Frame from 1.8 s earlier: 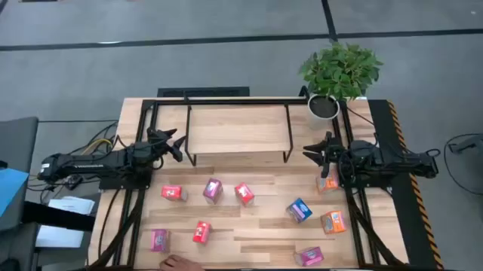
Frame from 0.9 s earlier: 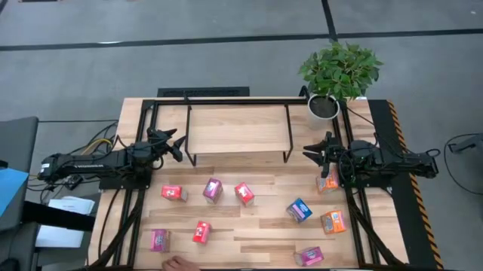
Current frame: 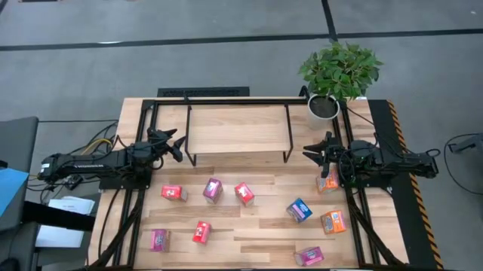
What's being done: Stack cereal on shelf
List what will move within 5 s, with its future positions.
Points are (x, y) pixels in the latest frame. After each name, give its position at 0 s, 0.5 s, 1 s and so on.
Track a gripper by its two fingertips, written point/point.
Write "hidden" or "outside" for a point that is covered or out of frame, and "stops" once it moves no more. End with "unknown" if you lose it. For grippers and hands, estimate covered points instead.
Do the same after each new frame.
robot's left gripper: (178, 129)/(186, 137) (182, 133)/(189, 140) (182, 133)/(189, 140) (166, 124)/(172, 133) (178, 159)/(175, 169) (174, 178)/(170, 191) (173, 185)/(171, 198) (171, 180)/(168, 201) (171, 181)/(168, 200) (171, 185)/(169, 197) (170, 188)/(169, 196)

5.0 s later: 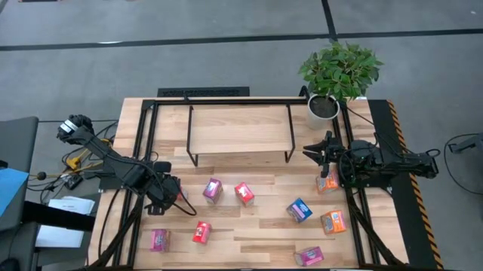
red cereal box: (175, 193) (190, 181) (208, 155) (233, 123) (248, 110) (253, 109) stops
robot's left gripper: (170, 188)/(169, 196) (180, 182)/(180, 191) (194, 148)/(195, 157) (216, 113)/(218, 123) (245, 96)/(245, 105) (248, 100)/(247, 108) (249, 96)/(247, 108) (252, 95)/(250, 108) (237, 91)/(236, 105) (230, 108)/(230, 108) (238, 113)/(238, 113)

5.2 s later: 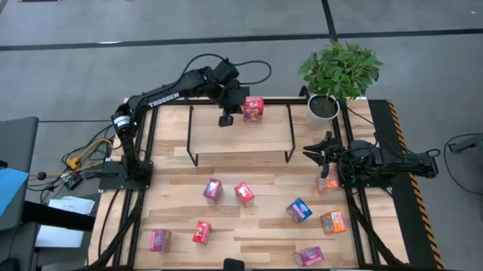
red cereal box: (254, 109) (259, 109) (266, 107) stops
robot's left gripper: (243, 113)/(243, 113) (249, 111)/(249, 111) (254, 109)/(254, 109) (256, 107)/(256, 107) (250, 107)/(250, 107) (252, 111)/(252, 111) (254, 110)/(254, 110) (258, 114)/(258, 114) (260, 110)/(260, 110) (260, 107)/(260, 107) (258, 105)/(258, 105)
robot's right gripper: (302, 153)/(303, 148) (302, 153)/(303, 148) (302, 153)/(303, 148) (302, 151)/(303, 146) (305, 131)/(306, 131) (288, 114)/(288, 114) (282, 102)/(282, 102) (284, 97)/(285, 96) (281, 98)/(282, 98) (278, 105)/(279, 104) (279, 106)/(280, 105)

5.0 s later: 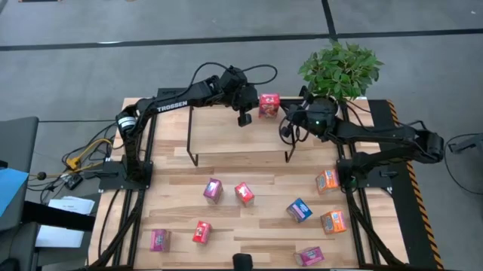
red cereal box: (244, 194) (244, 194) (244, 194) (244, 194) (244, 194) (244, 194) (244, 194) (244, 193) (251, 188) (257, 155) (256, 120)
robot's left gripper: (258, 105)/(258, 105) (241, 119)/(240, 124) (232, 173)/(222, 185) (249, 185)/(237, 194) (252, 187)/(241, 194) (250, 187)/(239, 194) (251, 185)/(240, 193) (247, 186)/(240, 191) (250, 180)/(244, 187) (254, 148)/(252, 157) (251, 114)/(251, 123)
robot's right gripper: (279, 106)/(280, 105) (294, 115)/(299, 109) (297, 145)/(302, 132) (293, 150)/(298, 137) (293, 151)/(298, 137) (293, 151)/(298, 137) (294, 151)/(298, 137) (294, 151)/(298, 137) (294, 151)/(298, 137) (295, 148)/(300, 135) (296, 145)/(302, 132)

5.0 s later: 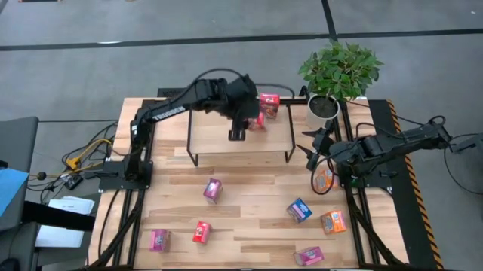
red cereal box: (256, 120) (258, 120) (261, 120) (261, 119) (260, 120) (261, 120) (263, 120) (266, 120) (269, 120) stops
robot's left gripper: (251, 114)/(251, 123) (253, 113)/(252, 122) (255, 113)/(255, 122) (258, 108)/(257, 122) (248, 98)/(248, 113) (245, 115)/(245, 116) (253, 117)/(253, 117) (255, 117)/(255, 117) (258, 118)/(258, 119) (260, 117)/(260, 118) (250, 109)/(250, 110)
robot's right gripper: (296, 145)/(302, 132) (295, 144)/(302, 132) (295, 144)/(302, 132) (295, 144)/(302, 132) (296, 144)/(302, 132) (295, 145)/(301, 133) (295, 146)/(301, 133) (286, 145)/(292, 133) (275, 138)/(277, 132) (276, 131)/(277, 128) (276, 133)/(277, 130)

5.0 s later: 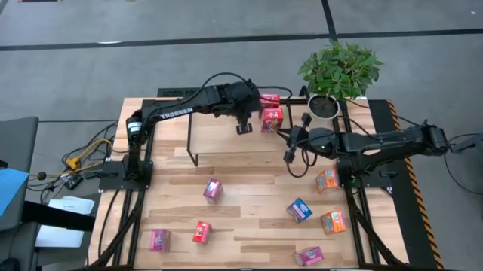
robot's left gripper: (250, 109)/(250, 110) (257, 99)/(257, 99) (260, 107)/(260, 107) (246, 115)/(246, 115) (213, 161)/(213, 161) (194, 199)/(194, 208) (197, 210)/(204, 221) (197, 226)/(206, 236) (197, 225)/(207, 234) (198, 226)/(208, 234) (195, 226)/(202, 232)
robot's right gripper: (276, 133)/(277, 130) (278, 133)/(279, 130) (279, 130)/(280, 127) (288, 137)/(289, 135) (298, 151)/(299, 148) (294, 153)/(295, 149) (289, 163)/(292, 150) (287, 166)/(289, 153) (287, 169)/(288, 156) stops

